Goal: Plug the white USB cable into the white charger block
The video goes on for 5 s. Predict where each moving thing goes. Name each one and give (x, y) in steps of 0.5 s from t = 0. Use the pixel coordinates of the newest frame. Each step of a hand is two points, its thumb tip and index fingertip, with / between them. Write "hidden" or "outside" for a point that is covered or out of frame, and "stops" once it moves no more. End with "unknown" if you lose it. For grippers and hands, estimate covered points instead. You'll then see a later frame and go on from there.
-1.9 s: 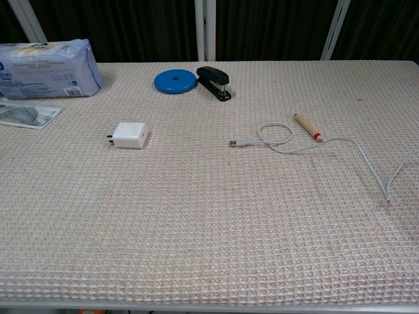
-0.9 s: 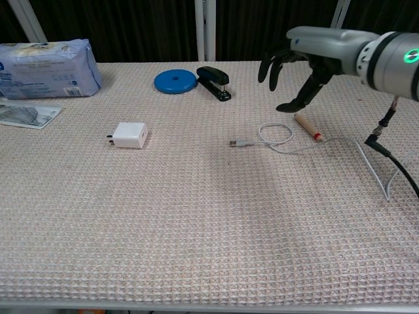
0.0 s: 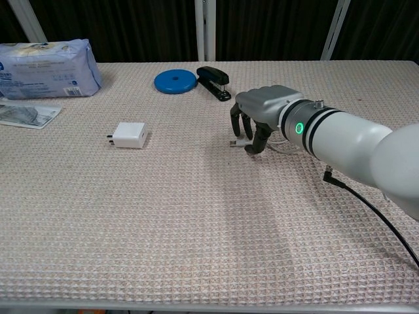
white USB cable: (314, 147) (314, 147) (314, 147) (314, 147) (314, 146) (316, 140) (320, 131) (324, 131) (326, 133) (327, 135) (319, 139)
white charger block: (130, 135) (130, 135) (130, 135) (130, 135) (130, 135) (130, 135) (130, 135) (130, 135) (130, 135) (130, 132) (133, 108)
left robot hand: outside outside outside outside outside outside (44, 134)/(75, 89) (104, 145)/(125, 115) (119, 145)/(133, 122) (122, 141)/(127, 120) (127, 119)/(123, 99)
right robot hand: (246, 148)/(238, 135) (246, 149)/(240, 138) (247, 148)/(242, 139) (245, 148)/(241, 140) (244, 143)/(239, 135) (250, 119)/(244, 111) (263, 86)/(257, 76) (272, 85)/(266, 76) (277, 87)/(271, 78) (278, 91)/(272, 83) (261, 95)/(256, 86)

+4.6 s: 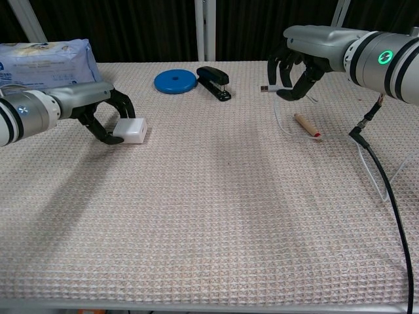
white USB cable: (327, 135) (318, 139) (290, 144) (281, 144) (275, 145) (273, 145) (272, 145) (272, 145) (271, 145) (269, 145) (265, 146)
white charger block: (130, 131) (134, 103) (146, 92) (149, 92) (152, 91) (154, 91) (155, 92) (154, 92) (153, 93) (150, 95) (135, 102)
left robot hand: (122, 140)/(126, 120) (128, 114)/(122, 94) (139, 103)/(132, 81) (142, 103)/(135, 81) (145, 102)/(138, 80) (147, 102)/(140, 80) (148, 102)/(140, 80) (148, 102)/(140, 80) (149, 103)/(141, 81) (146, 104)/(139, 82) (131, 112)/(129, 90)
right robot hand: (278, 92)/(272, 84) (257, 96)/(251, 87) (213, 99)/(209, 92) (198, 98)/(195, 89) (188, 96)/(185, 87) (183, 96)/(180, 86) (181, 96)/(178, 86) (180, 96)/(176, 87) (178, 97)/(174, 88) (179, 104)/(172, 85) (202, 103)/(188, 57)

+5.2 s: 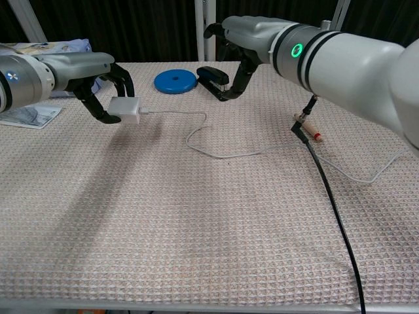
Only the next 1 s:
white charger block: (124, 110) (132, 132) (132, 132)
left robot hand: (120, 120)/(122, 98) (109, 125)/(120, 90) outside
right robot hand: (222, 95)/(206, 37) (293, 76)/(285, 39) (397, 60)/(383, 28)

